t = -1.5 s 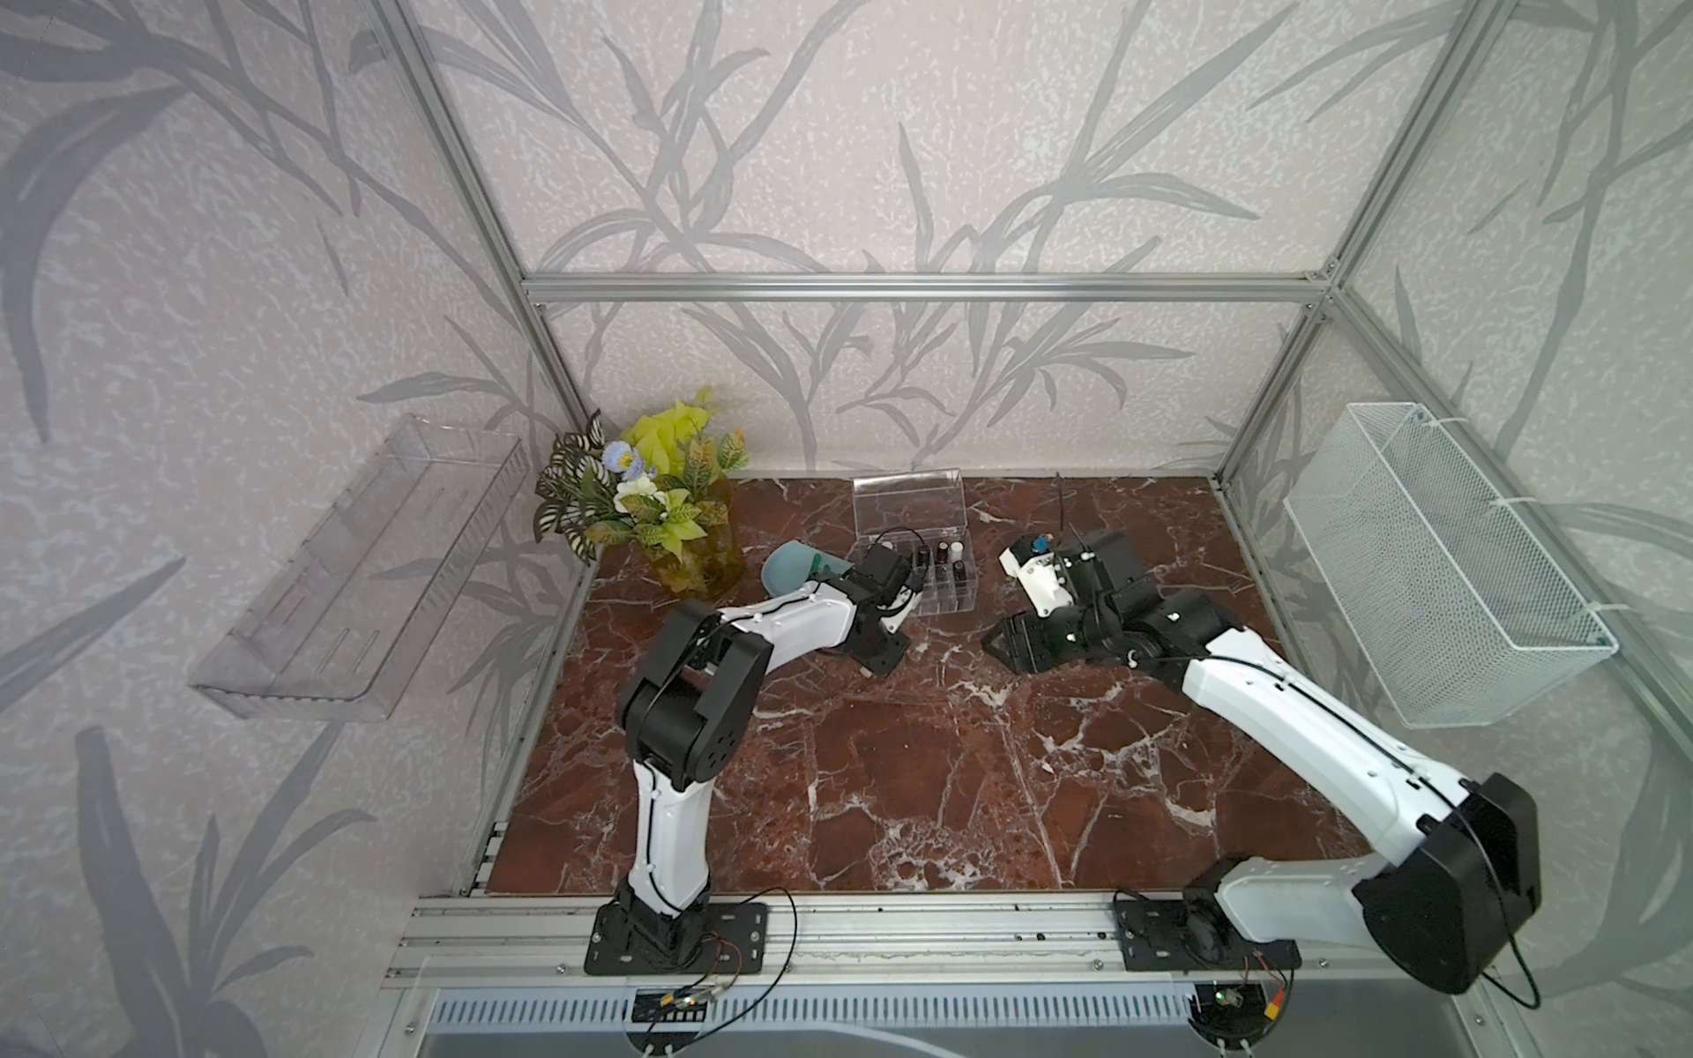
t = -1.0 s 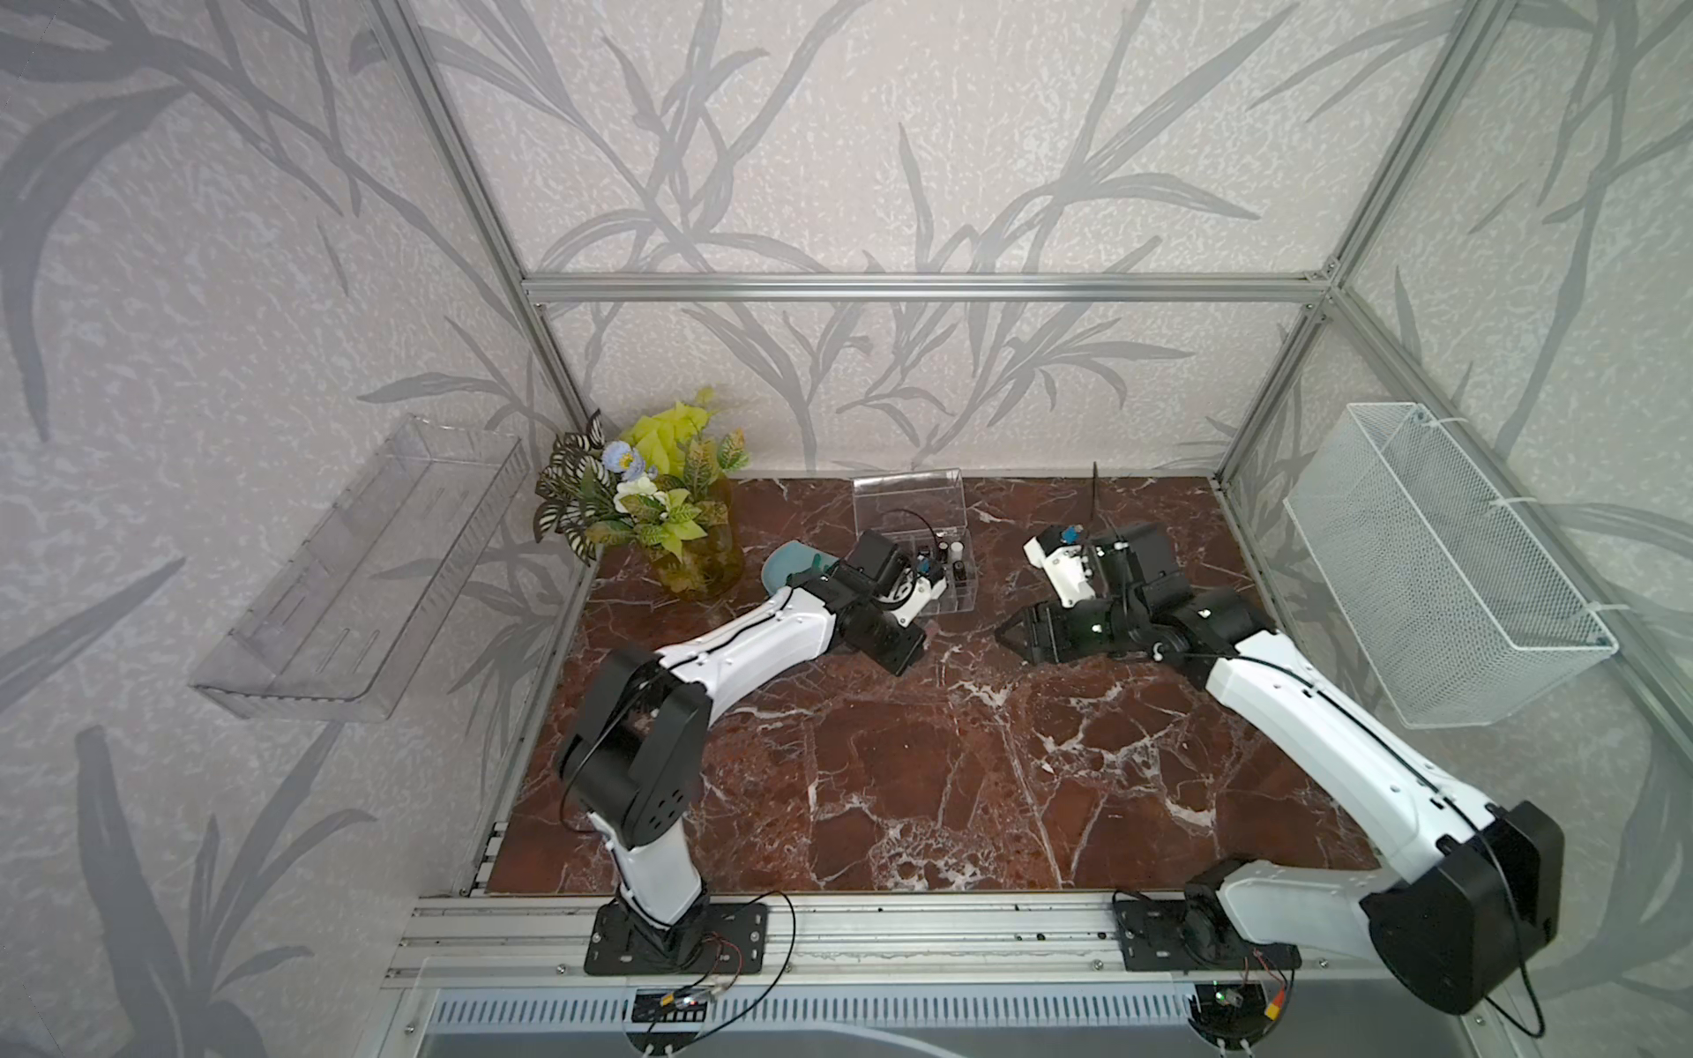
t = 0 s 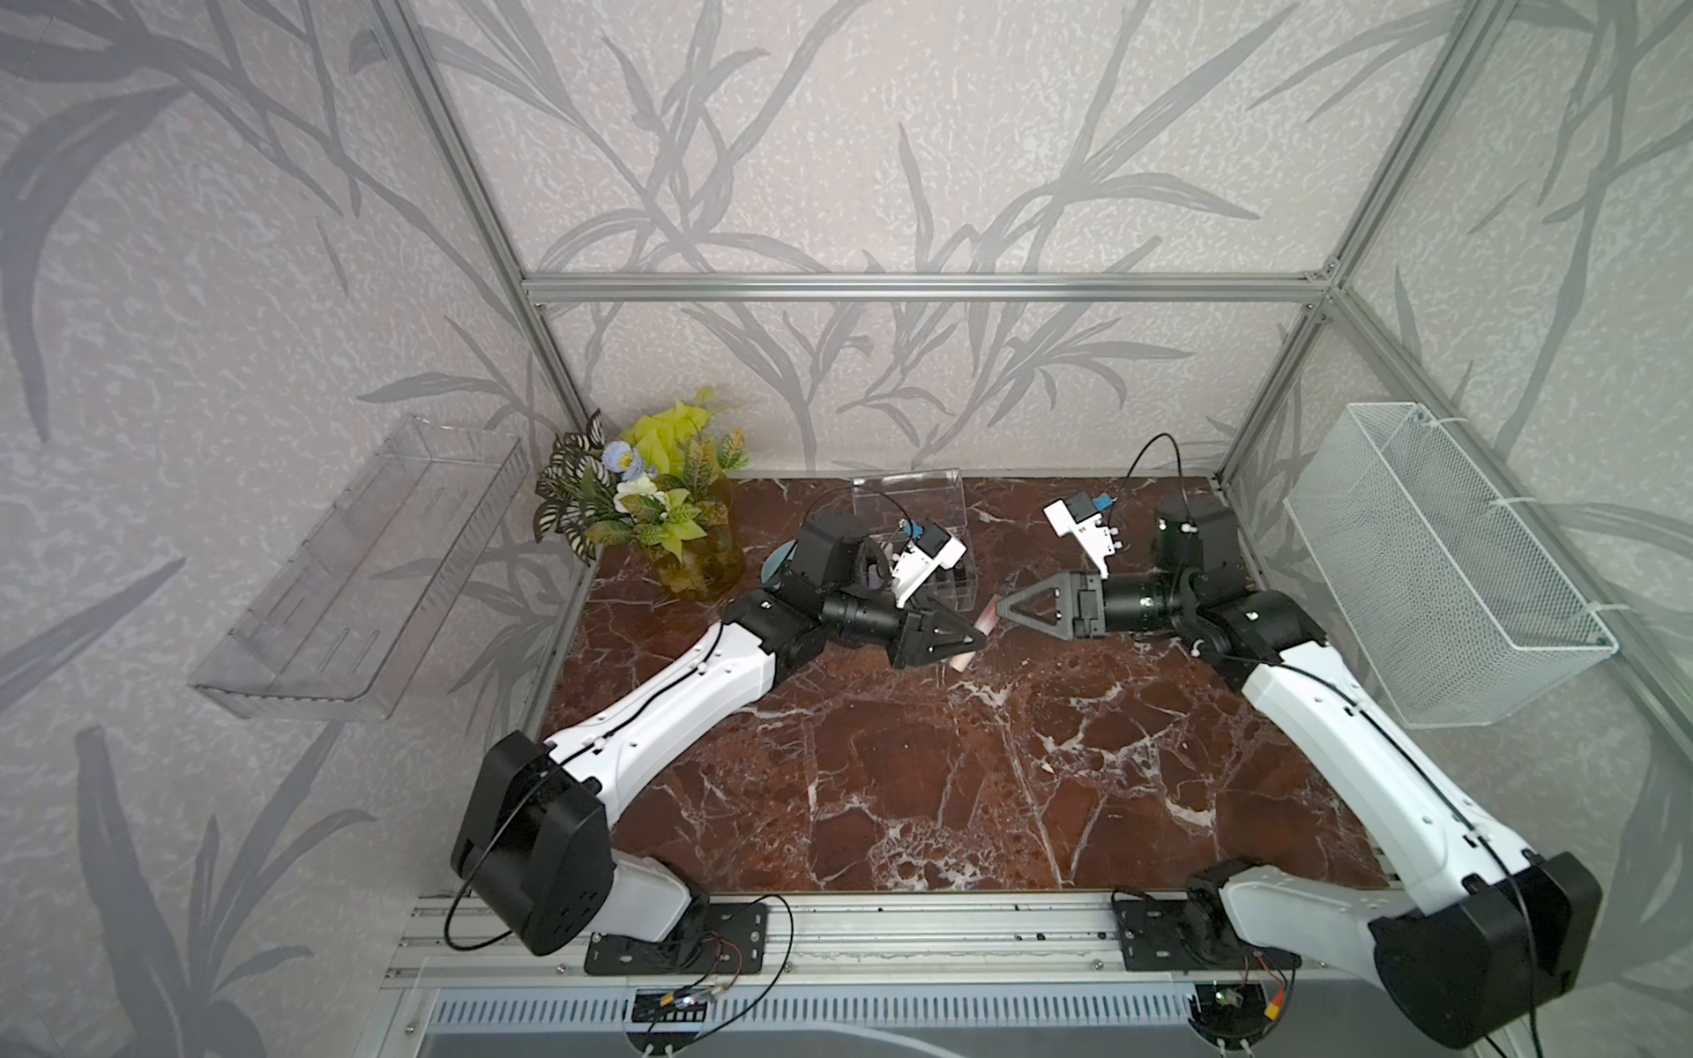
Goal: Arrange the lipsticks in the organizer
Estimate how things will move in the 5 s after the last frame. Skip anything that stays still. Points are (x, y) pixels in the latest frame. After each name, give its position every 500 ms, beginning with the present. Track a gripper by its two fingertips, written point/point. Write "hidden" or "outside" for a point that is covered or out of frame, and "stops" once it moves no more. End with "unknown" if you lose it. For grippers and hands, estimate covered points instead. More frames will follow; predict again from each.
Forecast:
pink lipstick: (973, 635) (975, 635) (976, 635) (973, 620) (968, 601) (964, 583) (925, 564) (893, 553) stops
robot's left gripper: (979, 636)/(983, 642) (983, 633)/(986, 639) (983, 632)/(986, 638) (983, 631)/(986, 637) (946, 588)/(983, 619) (858, 566)/(916, 586) (792, 577)/(848, 577) (796, 590)/(850, 588) stops
robot's right gripper: (998, 611)/(1004, 610) (993, 606)/(999, 604) (987, 603)/(994, 600) (986, 598)/(989, 597) (990, 596)/(995, 594) (965, 560)/(975, 557) (916, 531)/(925, 528) (888, 529)/(897, 525) (884, 541)/(893, 538) stops

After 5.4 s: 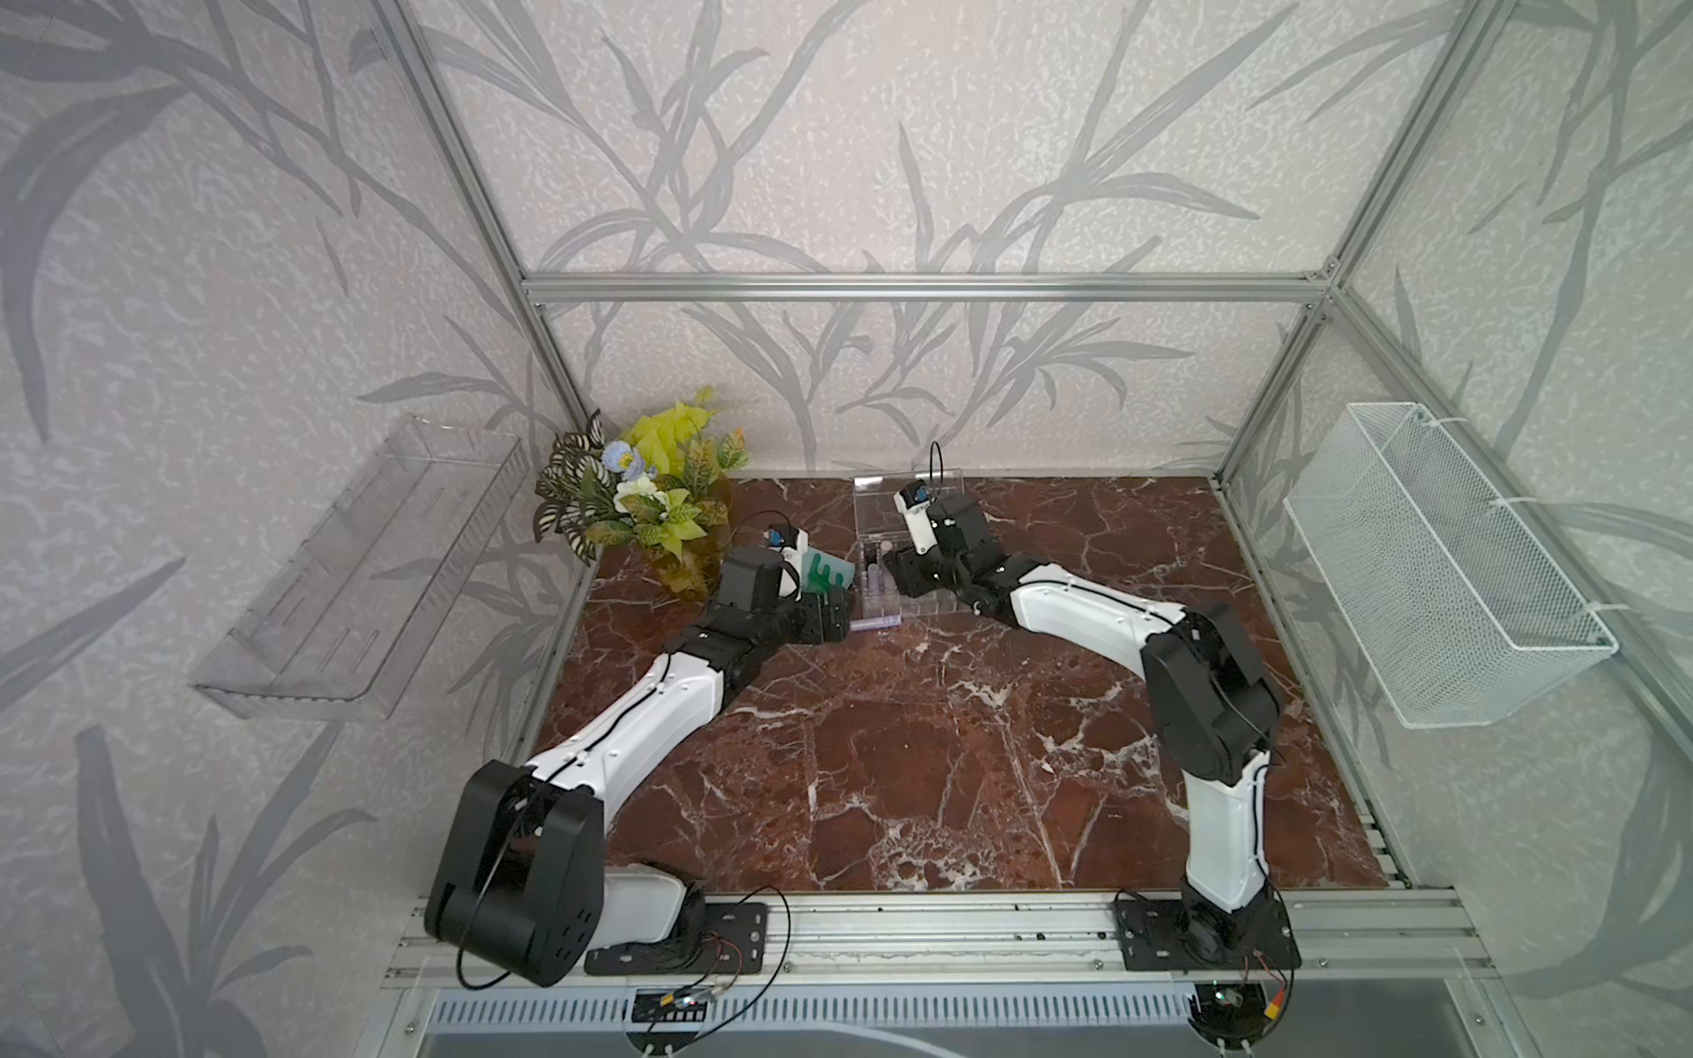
robot's left gripper: (801, 597)/(855, 600) (819, 598)/(871, 614) (835, 615)/(882, 637) (843, 625)/(886, 647) (862, 616)/(903, 640) (865, 621)/(903, 645) (877, 628)/(899, 642) (880, 631)/(900, 644) (879, 646)/(900, 660) stops
robot's right gripper: (884, 559)/(913, 546) (958, 551)/(992, 536) (997, 608)/(1032, 593) (999, 615)/(1034, 600) (1000, 618)/(1034, 603) (1002, 617)/(1036, 602) (1005, 618)/(1038, 603) stops

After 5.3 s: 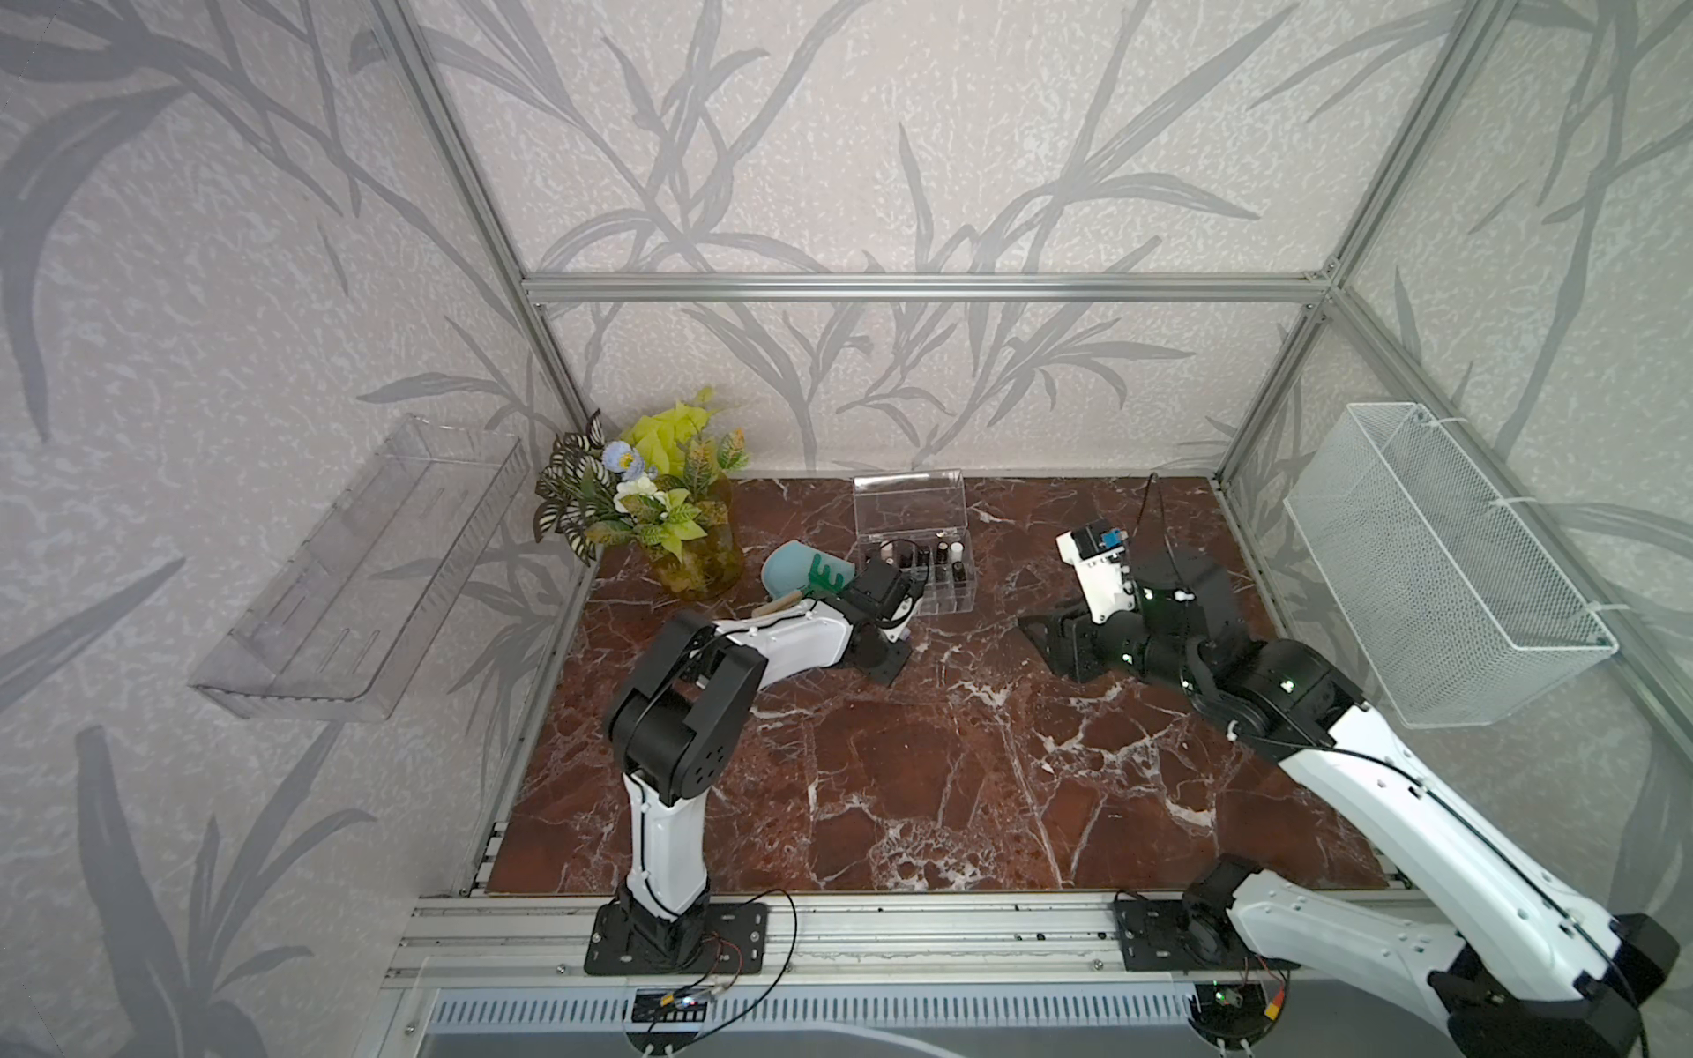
lavender lipstick: hidden hidden (956, 615) (982, 611) (984, 608) (987, 606) (988, 604) (986, 594) (977, 570) (934, 545) (907, 553)
robot's left gripper: (885, 657)/(894, 663) (895, 656)/(902, 661) (950, 627)/(956, 632) (973, 627)/(977, 633) (977, 624)/(981, 629) (978, 623)/(981, 628) (973, 618)/(980, 626) (925, 573)/(967, 600) (823, 567)/(877, 577) (788, 557)/(846, 562) (784, 564)/(842, 567)
robot's right gripper: (1020, 622)/(1053, 608) (1025, 625)/(1057, 612) (1020, 595)/(1051, 596) (999, 588)/(1016, 593) (986, 591)/(999, 594) (984, 590)/(993, 592) (984, 587)/(989, 587) (991, 585)/(996, 585) (976, 555)/(984, 554) (929, 520)/(937, 517) (904, 540)/(912, 535)

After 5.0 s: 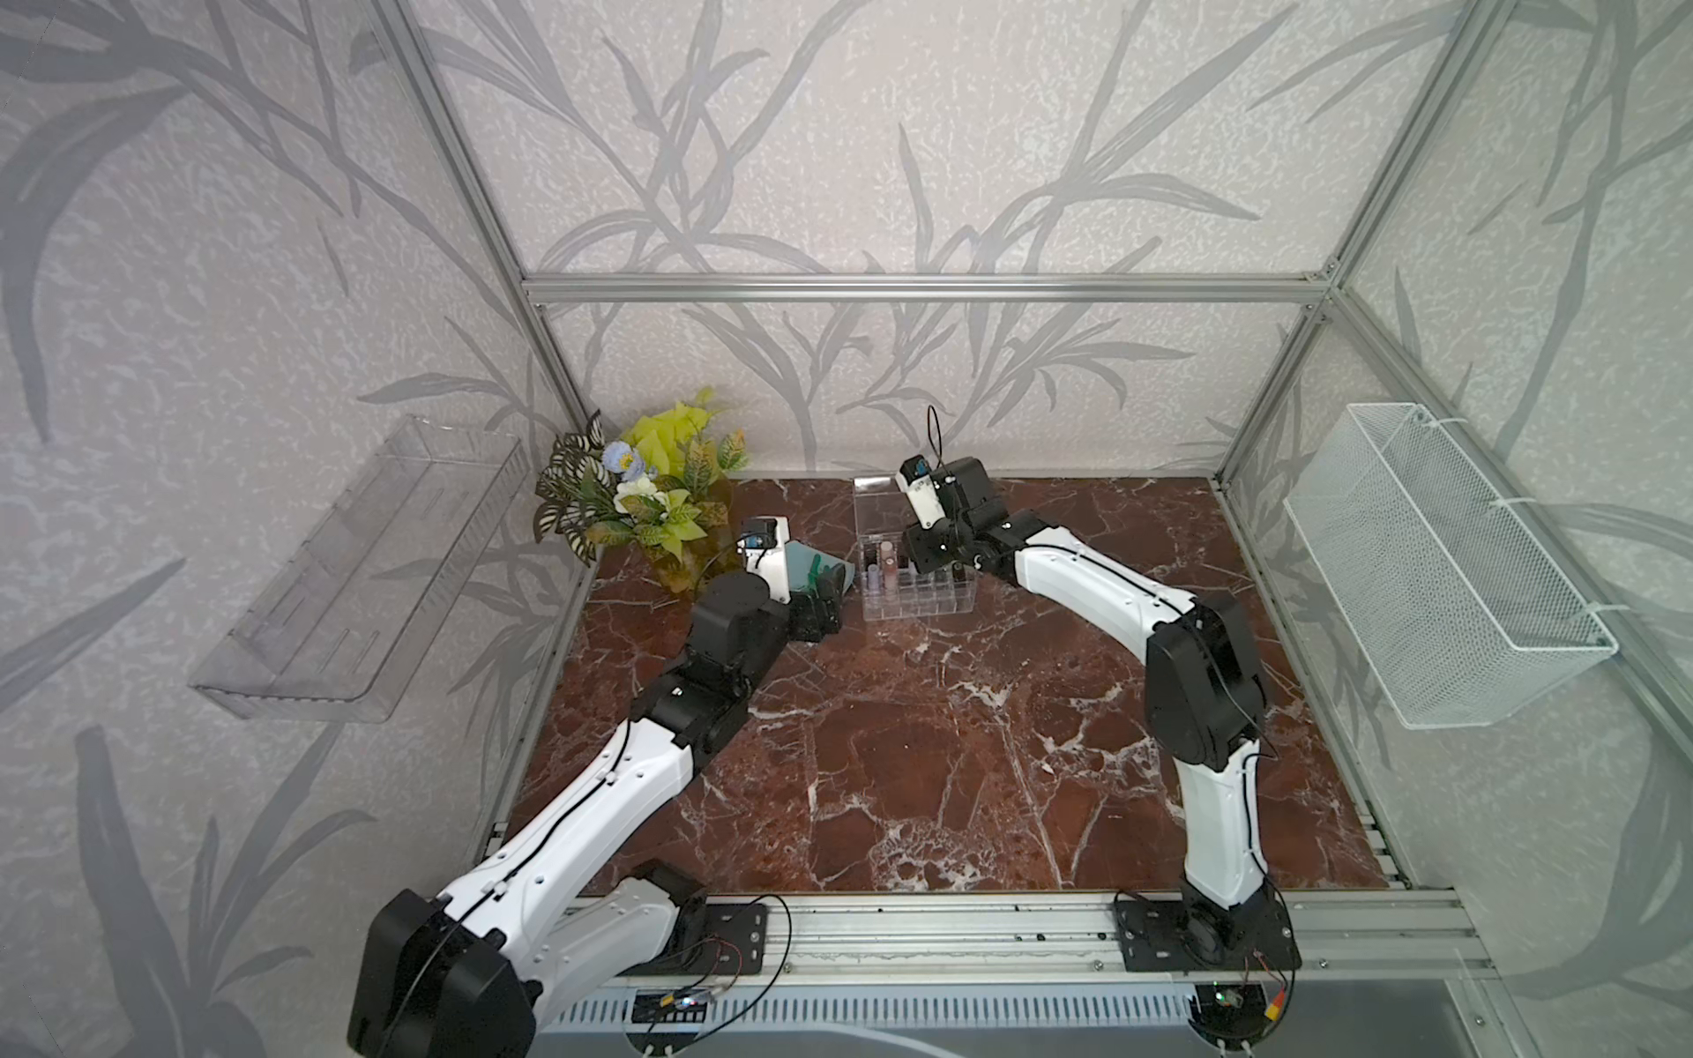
robot's left gripper: (784, 564)/(842, 567) (779, 558)/(837, 561) (775, 553)/(834, 556) (775, 556)/(834, 559) (771, 563)/(830, 566) (713, 600)/(782, 591) (644, 662)/(713, 644) (647, 626)/(716, 614) (675, 616)/(740, 613) stops
robot's right gripper: (904, 540)/(912, 535) (899, 539)/(907, 535) (901, 548)/(909, 544) (896, 550)/(907, 544) (898, 559)/(936, 541) (999, 563)/(1062, 547) (1108, 630)/(1174, 631) (1122, 626)/(1186, 631) (1117, 623)/(1179, 628) (1109, 614)/(1170, 615) (1104, 613)/(1164, 612)

